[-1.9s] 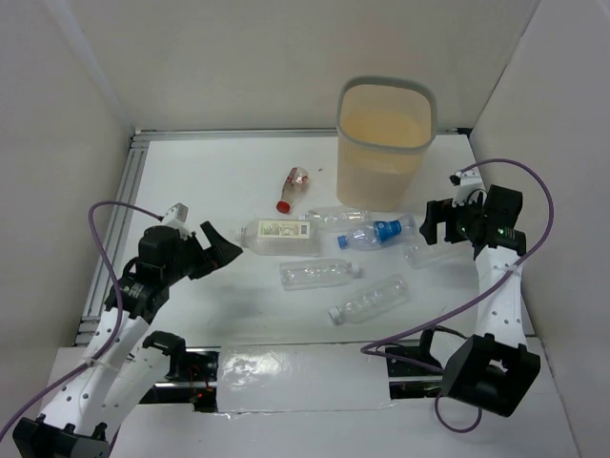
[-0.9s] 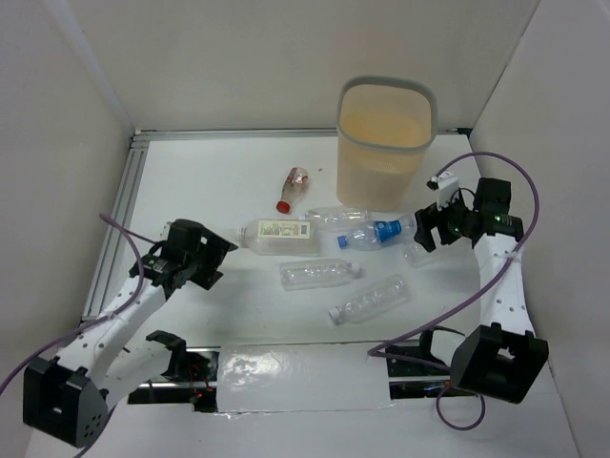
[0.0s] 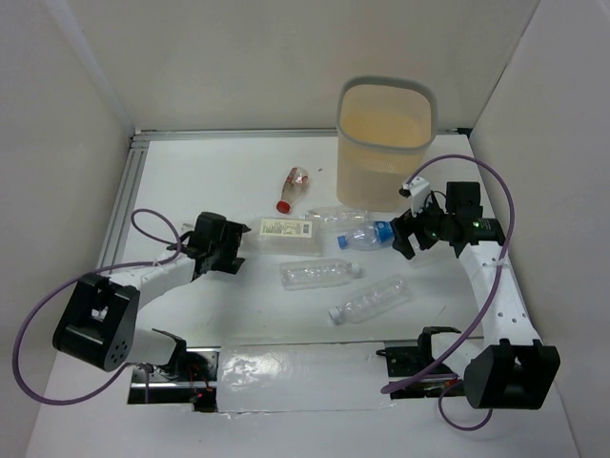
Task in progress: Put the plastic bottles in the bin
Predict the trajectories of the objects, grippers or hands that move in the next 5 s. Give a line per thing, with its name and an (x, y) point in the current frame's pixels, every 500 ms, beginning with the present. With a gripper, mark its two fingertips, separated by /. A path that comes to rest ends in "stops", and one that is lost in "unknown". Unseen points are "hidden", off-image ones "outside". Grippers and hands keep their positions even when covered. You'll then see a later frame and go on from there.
large square bottle with pale label: (281, 236) (281, 237) (281, 238) (281, 239) (282, 239) (285, 234) (295, 190) (336, 118) (363, 101) hidden hidden
robot's left gripper: (242, 258)/(248, 230) (241, 250)/(243, 222) (239, 233)/(243, 206) (241, 236)/(249, 212) (246, 230)/(253, 212) (247, 227)/(253, 214) (255, 159)/(265, 149) (295, 77)/(302, 66) (324, 56)/(333, 44) (310, 78)/(330, 58) (221, 222)/(244, 213)
robot's right gripper: (393, 245)/(415, 226) (393, 245)/(415, 226) (393, 246)/(415, 227) (393, 247)/(415, 228) (393, 247)/(415, 228) (394, 248)/(415, 229) (389, 256)/(407, 234) (389, 257)/(407, 233) (388, 257)/(406, 233) (377, 263)/(388, 233) (346, 294)/(332, 262)

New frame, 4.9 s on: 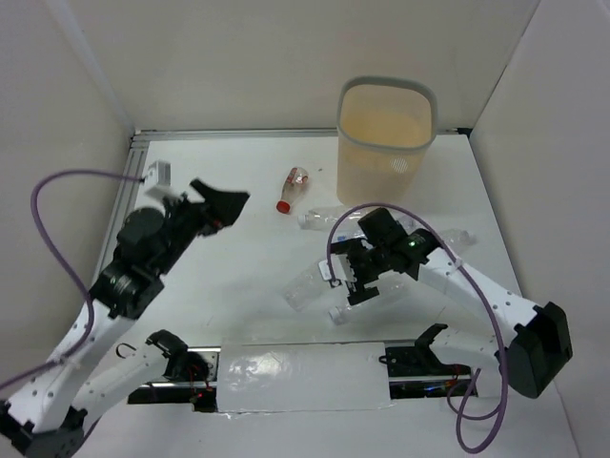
clear bottle with white cap: (315, 279) (318, 282) (318, 283) (299, 141) (412, 86) (386, 117) (382, 127) stops
clear bottle with white cap: (370, 300) (370, 300) (370, 300) (370, 300) (370, 300) (370, 300) (370, 300) (363, 299) (348, 277) (357, 175) (371, 99)
robot's left gripper: (226, 201)/(249, 192) (213, 279)/(237, 266) (216, 283)/(240, 272) (227, 266)/(249, 262) (321, 263)/(344, 284) (356, 271)/(379, 297) (364, 283)/(385, 307) (364, 288)/(377, 302) (345, 271)/(359, 283) (344, 154)/(364, 161) (366, 97)/(382, 98)
robot's right gripper: (349, 292)/(336, 259) (331, 291)/(313, 264) (327, 290)/(314, 273) (296, 146)/(306, 120) (399, 93)/(419, 83) (395, 100)/(422, 88) (472, 142)/(490, 141) (451, 192)/(475, 183) (453, 219)/(473, 206) (444, 245)/(463, 227) (436, 255)/(454, 234)

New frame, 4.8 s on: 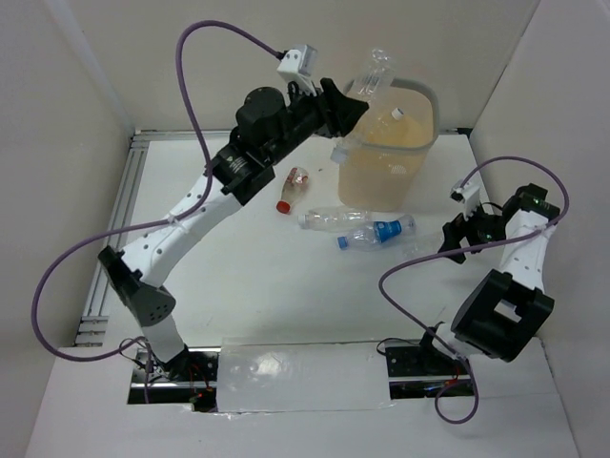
clear bottle with white cap: (364, 103) (386, 92) (383, 116) (379, 136) stops
clear bottle with white cap: (439, 247) (439, 247) (439, 247) (440, 247) (441, 248) (441, 248) (441, 246) (440, 243) (433, 222) (419, 169) (398, 127)
robot's left gripper: (351, 101)/(368, 104) (378, 92)/(392, 89) (361, 92)/(385, 81) (334, 116)/(362, 109) (272, 234)/(300, 241) (276, 276)/(304, 284) (279, 275)/(307, 282) (275, 275)/(302, 281) (272, 275)/(301, 281) (277, 266)/(307, 271) (275, 261)/(305, 266)
robot's right gripper: (439, 252)/(457, 233) (434, 263)/(453, 243) (438, 263)/(455, 238) (447, 258)/(460, 228) (454, 263)/(460, 234) (437, 258)/(437, 228) (435, 252)/(432, 222) (424, 258)/(415, 236) (422, 244)/(414, 225) (396, 181)/(400, 154) (374, 111)/(391, 85)

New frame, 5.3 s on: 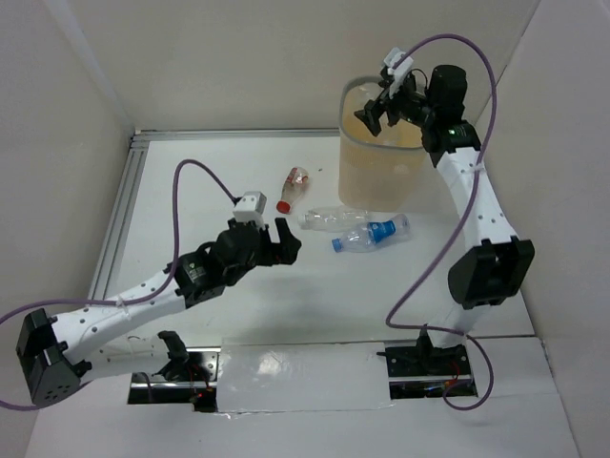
clear bottle with white cap: (383, 107) (385, 129) (386, 135) stops
small bottle with red cap: (293, 189) (293, 189) (293, 189) (291, 188) (288, 190) (318, 118) (380, 99) (397, 108) (402, 141) stops
robot's left gripper: (268, 240)/(299, 241) (266, 197)/(296, 200) (282, 173)/(311, 180) (273, 190)/(299, 194) (273, 194)/(291, 197) (304, 131)/(327, 134) (374, 110)/(394, 115) (379, 102)/(411, 103) (342, 127)/(375, 130) (272, 239)/(302, 243) (267, 275)/(297, 277)
robot's right gripper: (356, 111)/(379, 83) (427, 82)/(455, 66) (458, 169)/(461, 168) (433, 219)/(444, 213) (414, 246)/(433, 227) (387, 273)/(390, 265) (382, 271)/(387, 262) (381, 278)/(390, 261) (384, 267)/(391, 236) (384, 261)/(384, 230) (384, 254)/(382, 225)

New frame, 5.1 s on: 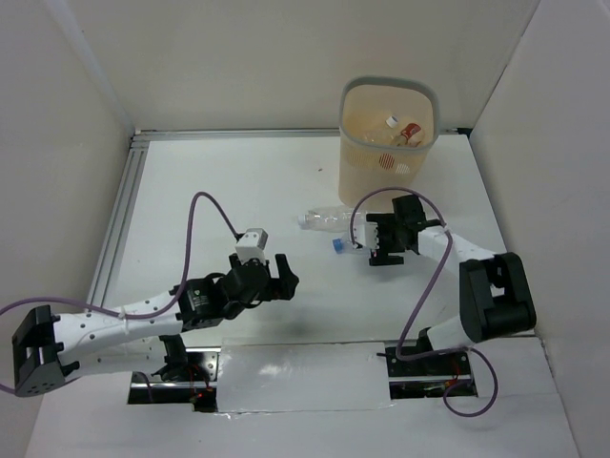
bottle with blue label and cap: (373, 236) (370, 230) (362, 168) (372, 98) (377, 109) (372, 110) (365, 114) stops
clear bottle with white cap: (335, 219) (335, 219) (335, 219) (335, 219) (335, 219) (335, 220) (334, 224) (328, 231) (344, 183) (372, 96) (375, 84)
robot's left gripper: (267, 276)/(297, 278) (264, 269)/(295, 279) (275, 254)/(303, 273) (300, 228)/(323, 253) (314, 206)/(333, 231) (328, 198)/(342, 224) (335, 216)/(343, 238) (330, 222)/(337, 238) (347, 185)/(357, 206) (370, 89)/(384, 105) (378, 82)/(394, 89)
robot's right gripper: (384, 256)/(382, 227) (386, 253)/(383, 241) (366, 183)/(370, 166) (376, 107)/(403, 85) (431, 121)/(453, 109) (442, 171)/(447, 165) (437, 180)/(443, 173) (435, 185)/(443, 174) (436, 189)/(441, 184) (433, 200)/(439, 194) (420, 222)/(427, 215)

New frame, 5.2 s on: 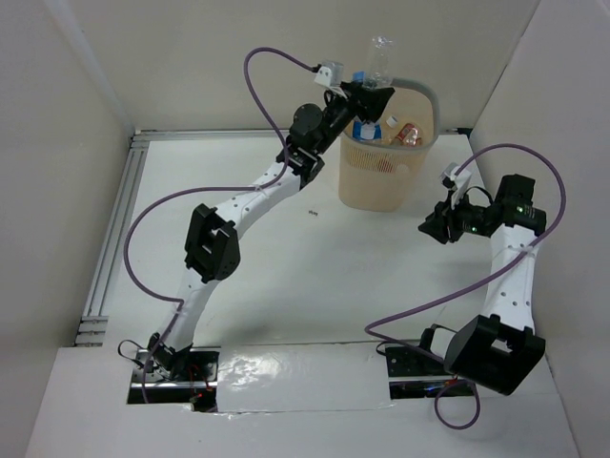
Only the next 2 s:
clear bottle with white cap: (375, 84) (381, 127) (383, 141) stops
robot's left gripper: (376, 83)/(392, 88) (364, 85)/(391, 89) (331, 97)/(360, 104) (266, 180)/(293, 194) (247, 227)/(272, 239)
robot's right gripper: (418, 227)/(425, 219) (414, 235)/(425, 221) (410, 239)/(429, 218) (415, 224)/(441, 216) (414, 222)/(441, 221)

